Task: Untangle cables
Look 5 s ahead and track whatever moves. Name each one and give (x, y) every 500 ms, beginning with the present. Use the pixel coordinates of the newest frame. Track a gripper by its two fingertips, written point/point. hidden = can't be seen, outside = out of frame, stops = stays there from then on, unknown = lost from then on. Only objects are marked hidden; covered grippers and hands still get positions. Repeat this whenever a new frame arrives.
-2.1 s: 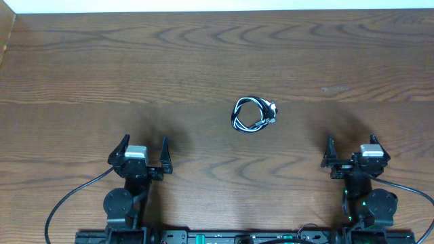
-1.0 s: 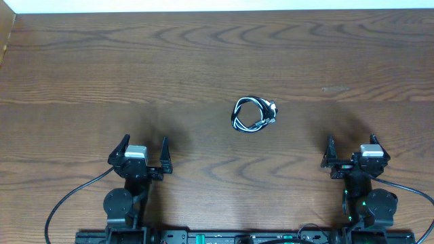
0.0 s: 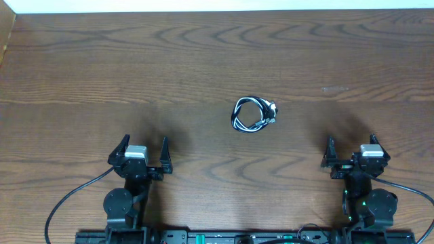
robot's left gripper: (130, 136)/(166, 139) (130, 136)/(166, 139) (130, 136)/(166, 139) (130, 136)/(166, 139) (130, 136)/(166, 139) (130, 136)/(166, 139) (130, 137)/(165, 139) (123, 139)/(161, 140) (119, 124)/(158, 126) (104, 124)/(150, 129) (98, 107)/(145, 111)
robot's right gripper: (329, 136)/(368, 136) (329, 136)/(368, 136) (329, 136)/(368, 136) (329, 136)/(368, 136) (329, 136)/(368, 136) (329, 136)/(368, 136) (329, 136)/(368, 136) (326, 136)/(365, 133) (342, 136)/(388, 133) (345, 101)/(394, 91) (327, 87)/(368, 75)

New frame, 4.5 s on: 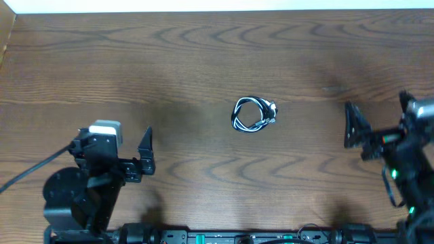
robot's left gripper: (104, 124)/(150, 129) (98, 107)/(145, 111) (112, 106)/(149, 110) (119, 96)/(150, 99) (151, 84)/(183, 90) (189, 76)/(216, 91) (212, 83)/(238, 99) (212, 83)/(241, 97) (225, 93)/(250, 104) (230, 99)/(254, 111) (233, 95)/(254, 106)
robot's right gripper: (345, 101)/(394, 91) (327, 87)/(368, 75) (327, 100)/(365, 90) (330, 99)/(365, 89) (332, 92)/(373, 87) (320, 88)/(356, 88) (334, 82)/(370, 87) (342, 85)/(378, 93) (340, 90)/(376, 100) (339, 96)/(375, 106) (339, 102)/(374, 112)

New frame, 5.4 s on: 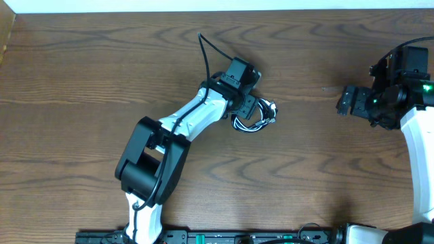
black cable: (254, 114) (254, 114) (254, 114) (254, 114) (254, 115) hidden hidden (260, 96) (260, 93) (256, 94) (257, 94)
white cable: (254, 114) (254, 114) (253, 114) (253, 114) (253, 115) hidden hidden (262, 95) (260, 97) (256, 98) (256, 98)
robot's left gripper: (236, 99)/(252, 108) (240, 101)/(248, 106) (240, 101)/(246, 105) (239, 104)/(240, 104) (238, 95)/(239, 96) (235, 65)/(236, 66) (246, 69)/(247, 69) (259, 75)/(260, 76) (256, 75)/(257, 76) stops
robot's right gripper: (338, 104)/(374, 115) (338, 104)/(374, 115) (338, 104)/(374, 115) (338, 104)/(374, 115) (338, 104)/(374, 115) (316, 98)/(345, 103) (275, 117)/(290, 108) (258, 111)/(270, 101) (259, 105)/(273, 96) (255, 106)/(270, 97) (254, 105)/(263, 100)

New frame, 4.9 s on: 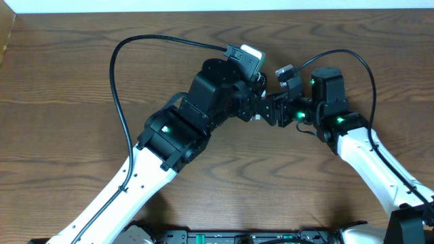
black cable: (256, 94) (257, 95) (271, 96) (292, 98) (303, 97) (298, 92) (297, 93) (296, 93) (291, 95) (274, 99) (251, 100)
white cable: (256, 98) (256, 98) (268, 98) (289, 98) (299, 96) (293, 92) (291, 92) (290, 92) (286, 94) (269, 96) (246, 96)
robot's left gripper: (255, 77)/(256, 78) (255, 77)/(256, 78) (241, 74)/(243, 74) (195, 58)/(197, 58) (197, 64)/(220, 71) (224, 75)/(247, 85) (241, 82)/(262, 92) (245, 83)/(266, 93) (257, 89)/(258, 90) (220, 84)/(221, 84) (183, 82)/(184, 82)
robot's right gripper: (253, 106)/(265, 99) (254, 104)/(254, 104) (280, 109)/(280, 109) (326, 114)/(326, 114) (313, 108)/(313, 109) (312, 101)/(312, 101) (312, 101)/(312, 101) (310, 102)/(310, 102) (308, 103)/(308, 103) (310, 103)/(311, 103) (326, 100)/(326, 100)

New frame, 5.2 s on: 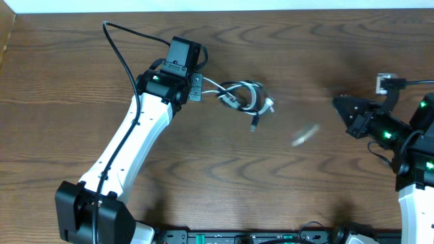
black cable: (241, 101) (182, 107) (237, 105) hidden (247, 123) (235, 110) (231, 105) (237, 110) (222, 110) (221, 110) (225, 112)
white cable: (237, 96) hidden (241, 102) (227, 109) (229, 114) (233, 108) (230, 105) (237, 108) (223, 106) (223, 106) (226, 107)
robot's left gripper: (182, 82)/(184, 82) (191, 83)/(192, 83) (236, 80)/(238, 81) (235, 75)/(236, 76) (234, 77)/(236, 78) (241, 82)/(243, 82) (242, 82)/(244, 83) (239, 82)/(240, 83) (223, 77)/(224, 78) (220, 78)/(222, 78) (224, 80)/(226, 80)
robot's right gripper: (335, 100)/(335, 100) (335, 109)/(342, 110) (321, 112)/(329, 112) (277, 119)/(287, 114) (261, 118)/(274, 108) (247, 113)/(258, 103) (241, 108)/(243, 107) (251, 102)/(251, 102) (286, 101)/(286, 101) (243, 119)/(246, 110) (239, 123)/(242, 110)

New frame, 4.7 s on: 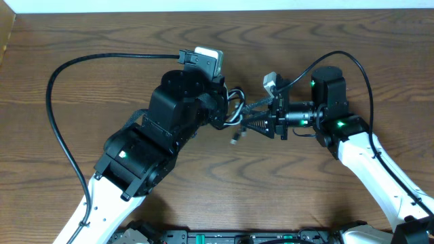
black cable: (230, 111) (221, 113) (222, 114) (228, 110) (233, 106) (269, 110) (290, 111) (302, 112) (321, 104) (312, 99) (284, 117)
white cable: (230, 107) (224, 107) (222, 108) (227, 105) (231, 102) (256, 101) (249, 96) (252, 95) (308, 96) (317, 95) (288, 118)
robot's left gripper: (221, 78)/(222, 79) (227, 81)/(228, 82) (232, 83)/(234, 84) (234, 84)/(236, 85) (231, 84)/(232, 85) (225, 83)/(226, 84) (191, 76)/(192, 76) (122, 61)/(124, 61) (115, 63)/(117, 62) (149, 74)/(163, 71) (192, 74)/(210, 75)
robot's right gripper: (242, 122)/(244, 112) (235, 122)/(239, 109) (233, 120)/(238, 105) (225, 110)/(227, 104) (240, 105)/(240, 105) (288, 104)/(288, 104) (325, 109)/(325, 109) (363, 124)/(363, 124) (368, 126)/(368, 126) (311, 110)/(311, 110) (294, 92)/(294, 92)

